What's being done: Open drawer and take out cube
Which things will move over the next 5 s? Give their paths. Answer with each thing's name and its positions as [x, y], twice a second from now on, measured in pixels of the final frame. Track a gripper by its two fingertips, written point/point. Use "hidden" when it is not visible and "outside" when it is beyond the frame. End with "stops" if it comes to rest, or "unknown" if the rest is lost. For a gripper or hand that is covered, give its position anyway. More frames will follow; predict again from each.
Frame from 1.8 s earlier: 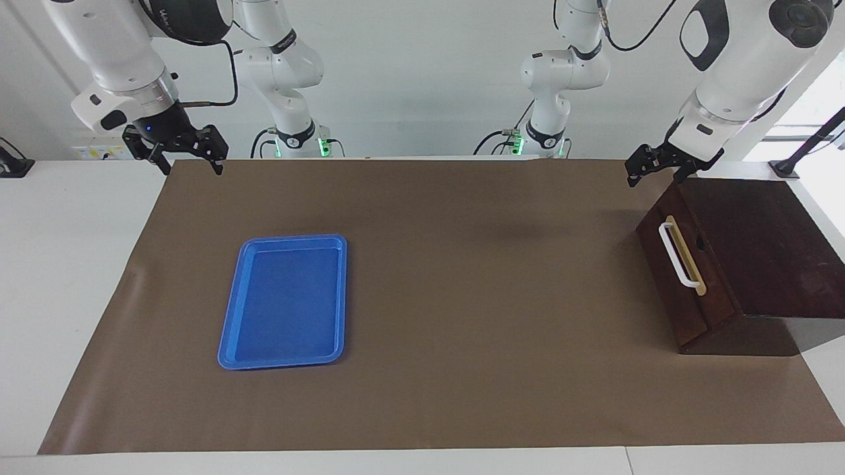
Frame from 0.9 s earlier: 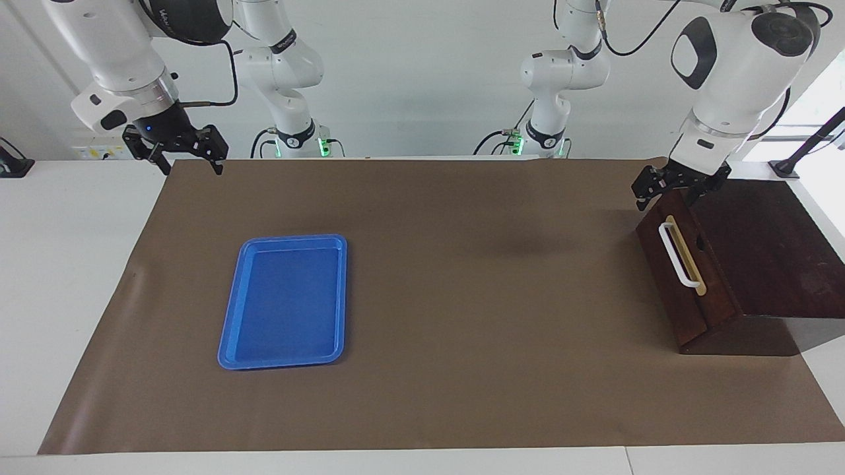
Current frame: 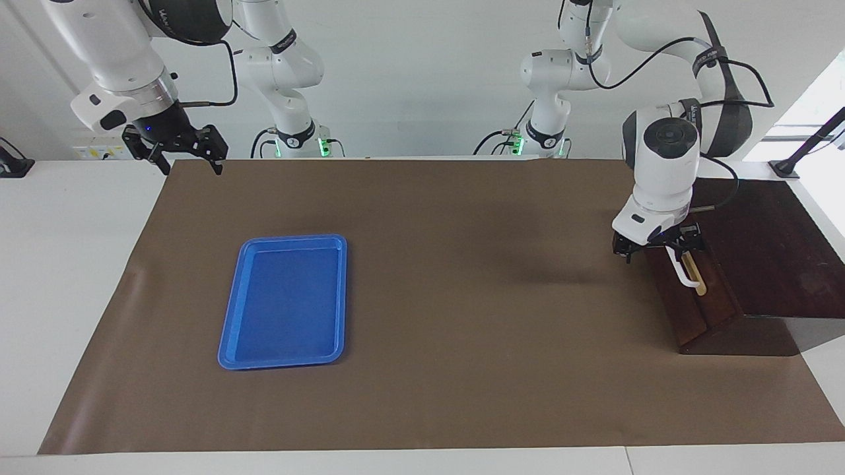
yellow cube: hidden hidden hidden hidden hidden [680, 243] [663, 241] [652, 241] stops
wooden drawer with white handle: [734, 261] [734, 261] [734, 261] [734, 261] [733, 261] [698, 261] [681, 261] [671, 261] stops
robot's left gripper: [630, 263]/[675, 261] [634, 265]/[678, 263] [635, 264]/[679, 263] [642, 266]/[687, 264] [638, 268]/[681, 267] [599, 273]/[640, 269] [579, 272]/[619, 268] [570, 272]/[610, 267] [579, 255]/[621, 246] [658, 227]/[690, 207] [674, 240]/[675, 210]
robot's right gripper: [169, 171]/[217, 171] [169, 171]/[217, 171] [169, 171]/[217, 171] [169, 171]/[217, 171] [169, 171]/[217, 171] [169, 171]/[217, 171] [172, 172]/[221, 171] [194, 174]/[240, 170] [227, 188]/[269, 173] [271, 195]/[306, 172] [315, 210]/[337, 179]

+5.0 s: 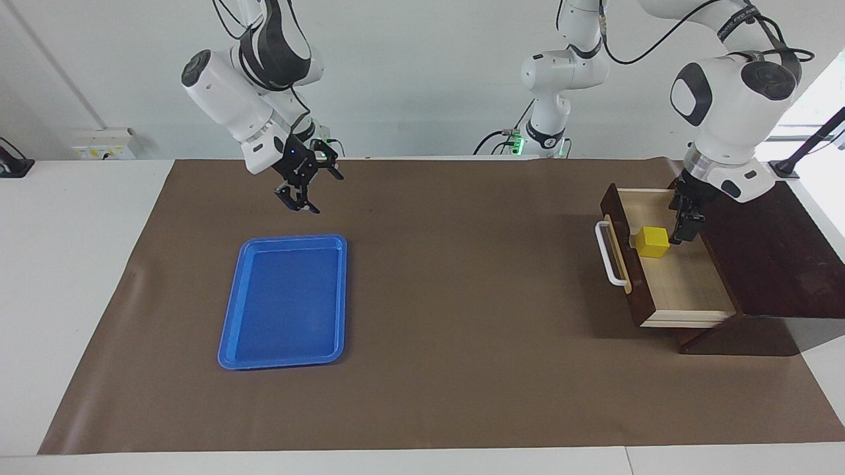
yellow cube: [652, 241] [652, 241] [652, 241] [658, 236] [630, 224] [562, 220] [531, 215] [516, 216] [515, 215] stops
robot's left gripper: [676, 241]/[675, 209] [671, 251]/[663, 220] [666, 255]/[658, 226] [668, 250]/[662, 232] [646, 236]/[640, 216] [578, 231]/[569, 211] [547, 225]/[539, 206] [529, 228]/[521, 210] [529, 225]/[521, 208] [528, 225]/[520, 208] [522, 222]/[514, 204]
robot's right gripper: [319, 212]/[341, 181] [377, 230]/[389, 199] [427, 217]/[432, 189] [446, 210]/[445, 182] [437, 222]/[432, 192] [463, 212]/[454, 185] [473, 224]/[464, 196] [494, 224]/[487, 195] [503, 230]/[498, 200] [512, 230]/[506, 200] [522, 224]/[515, 196]

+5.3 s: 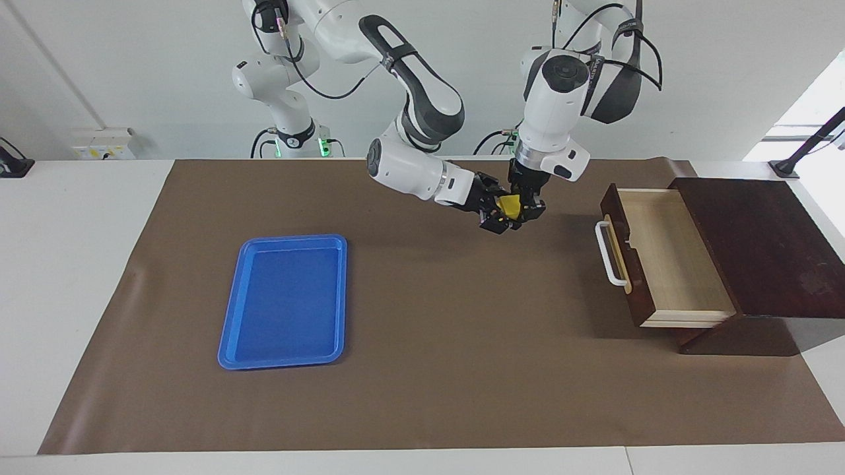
yellow cube: [510, 207] [511, 206] [511, 206] [511, 206] [512, 207] [511, 210] [459, 237] [400, 266] [363, 275] [327, 284] [306, 290]
robot's left gripper: [522, 221]/[515, 204] [524, 219]/[516, 202] [524, 219]/[517, 202] [525, 219]/[517, 201] [527, 221]/[516, 196] [561, 230]/[544, 200] [589, 261]/[574, 231] [615, 267]/[600, 236] stops
robot's right gripper: [521, 226]/[514, 200] [519, 228]/[514, 207] [520, 226]/[515, 208] [520, 226]/[515, 208] [519, 228]/[515, 210] [519, 229]/[515, 210] [476, 257]/[474, 238] [400, 286]/[401, 265] [333, 295]/[336, 274] [313, 303]/[317, 284] [309, 311]/[313, 293]

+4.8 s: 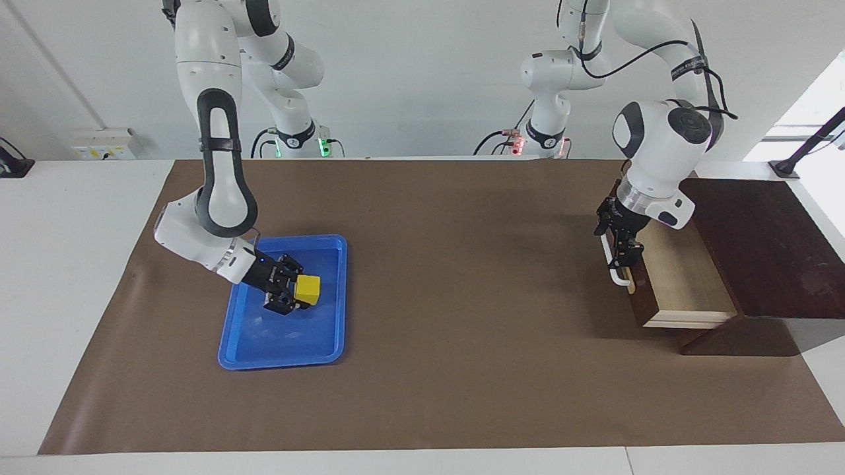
wooden drawer with white handle: [673, 261] [673, 261] [673, 261] [675, 261] [702, 261] [732, 261] stops
robot's left gripper: [615, 267]/[601, 236] [612, 265]/[605, 234] [589, 264]/[587, 233] [635, 267]/[626, 235] [656, 267]/[646, 235] [703, 262]/[690, 230] [667, 242]/[672, 211] [628, 208]/[659, 188] [624, 205]/[660, 191] [617, 190]/[655, 180] [618, 189]/[657, 181]
robot's right gripper: [310, 308]/[315, 290] [309, 311]/[313, 293] [305, 315]/[313, 285] [306, 314]/[316, 283] [309, 280]/[322, 245] [301, 239]/[322, 203] [282, 204]/[314, 173] [241, 207]/[281, 181] [222, 175]/[267, 163] [188, 163]/[235, 161] [185, 166]/[232, 164]

